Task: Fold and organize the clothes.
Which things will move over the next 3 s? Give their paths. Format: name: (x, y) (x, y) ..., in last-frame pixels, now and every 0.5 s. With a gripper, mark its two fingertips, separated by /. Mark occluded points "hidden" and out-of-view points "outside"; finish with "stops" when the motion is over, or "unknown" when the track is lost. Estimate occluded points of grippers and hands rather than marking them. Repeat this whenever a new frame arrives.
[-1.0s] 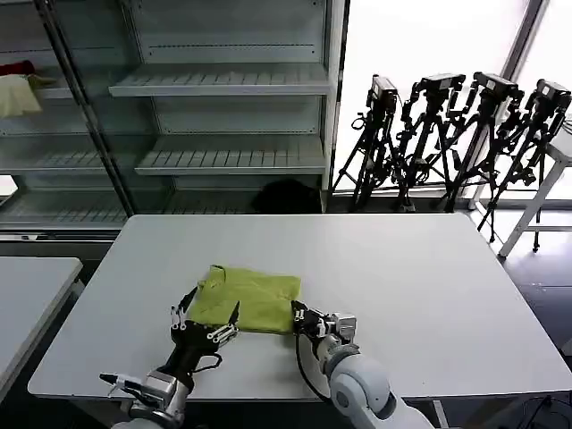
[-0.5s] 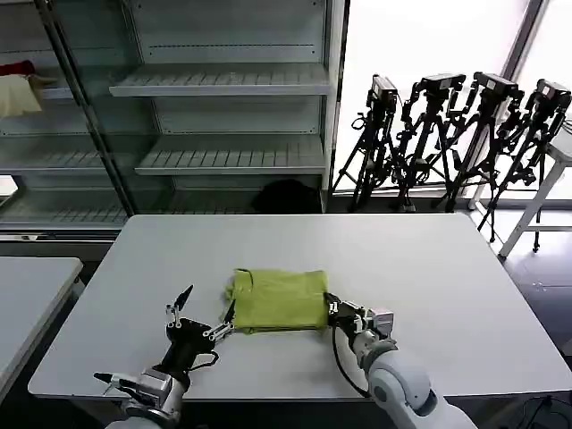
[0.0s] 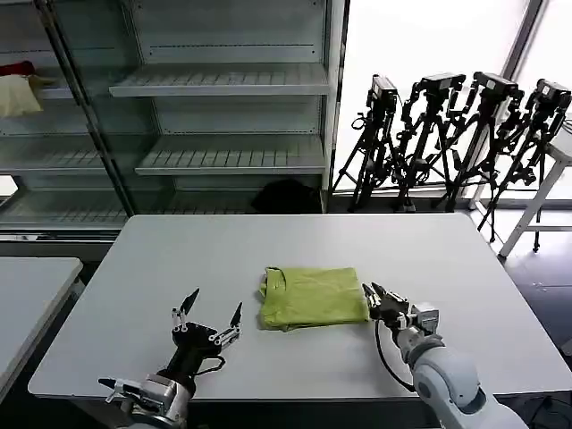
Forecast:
robot's left gripper: (203, 292)/(239, 303) (210, 299)/(248, 309) (195, 316)/(234, 324) (189, 324)/(230, 331) (186, 325)/(227, 332) stops
robot's right gripper: (350, 286)/(378, 280) (398, 281)/(433, 275) (433, 319)/(477, 315) (437, 335)/(483, 331) (434, 342)/(479, 338) (429, 344)/(474, 340) (427, 344)/(472, 339)

